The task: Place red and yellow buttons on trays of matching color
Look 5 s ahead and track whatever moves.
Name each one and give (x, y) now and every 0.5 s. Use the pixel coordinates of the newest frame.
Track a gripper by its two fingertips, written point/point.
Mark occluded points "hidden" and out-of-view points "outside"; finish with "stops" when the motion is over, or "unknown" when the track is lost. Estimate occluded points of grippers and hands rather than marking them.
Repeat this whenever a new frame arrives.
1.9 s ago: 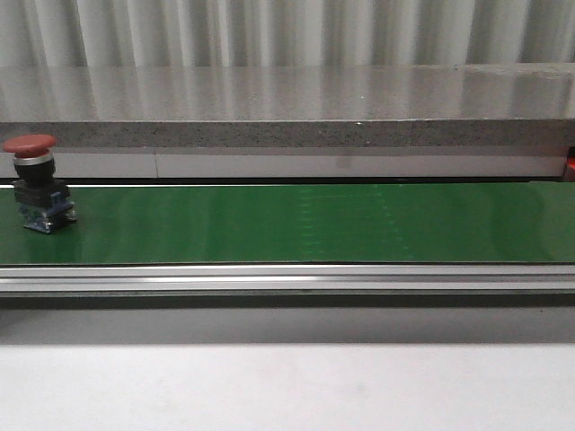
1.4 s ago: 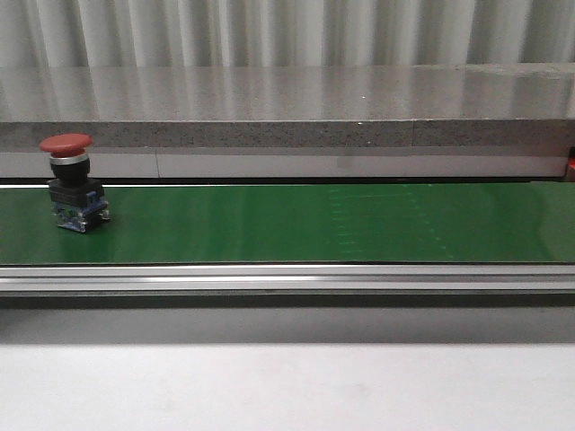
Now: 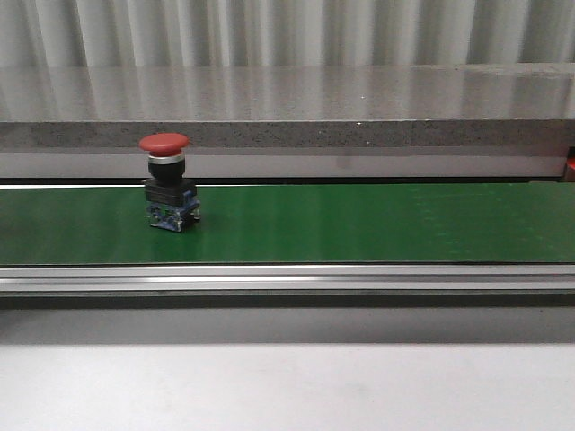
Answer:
red mushroom push button: (170, 182) (202, 182) (236, 182) (271, 181) (306, 181) (342, 181) (378, 181) (412, 181) (447, 180) (482, 180) hidden
yellow mushroom push button: hidden hidden hidden (3, 207) (20, 197) (41, 185) (77, 184) (110, 184) (143, 183) (177, 183) (213, 183)
black robot gripper: outside outside outside outside outside outside outside outside (528, 142)/(573, 136) (474, 165)/(535, 161) outside

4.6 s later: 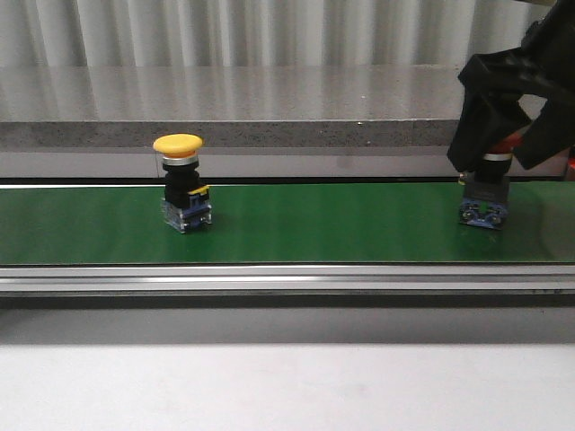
yellow mushroom push button: (183, 183) (220, 183) (257, 182) (293, 182) (328, 181) (362, 181) (394, 181) (431, 181) (469, 180) (505, 180) (540, 181)
black robot gripper: (460, 171)/(525, 167) outside outside outside outside outside outside outside outside (530, 160)/(571, 157) (495, 191)/(554, 189)

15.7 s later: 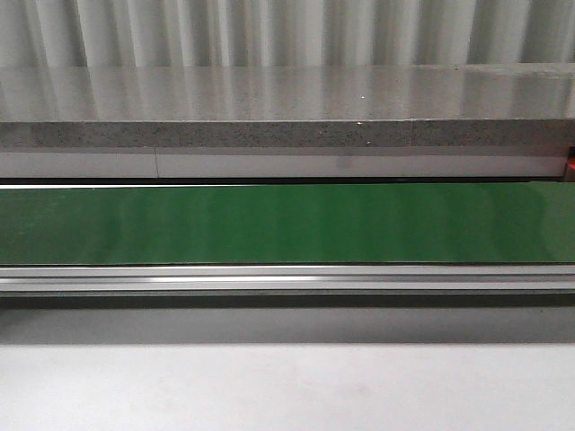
red mushroom push button: hidden hidden hidden hidden (14, 190) (46, 189) (81, 189) (115, 188) (150, 188) (184, 188) (219, 187)

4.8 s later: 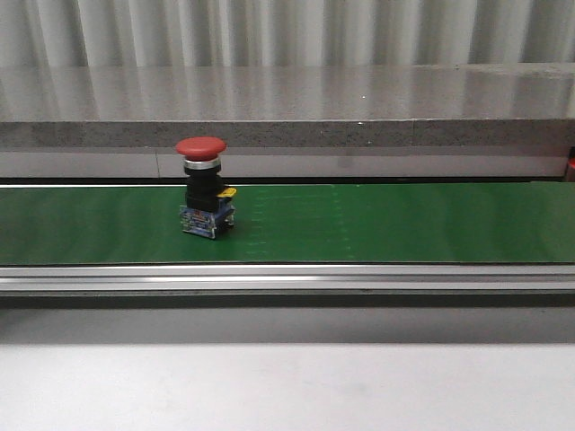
red mushroom push button: (205, 188) (240, 187) (272, 187) (307, 187) (340, 186) (376, 186) (411, 186) (448, 185) (485, 185) (529, 136) hidden
yellow mushroom push button: hidden hidden (4, 204) (16, 188) (43, 184) (77, 184) (111, 184) (145, 183) (180, 183) (214, 182) (250, 182)
black robot gripper: outside outside outside outside outside outside outside (499, 139)/(573, 128) (466, 177)/(541, 166) (497, 136)/(552, 126) outside

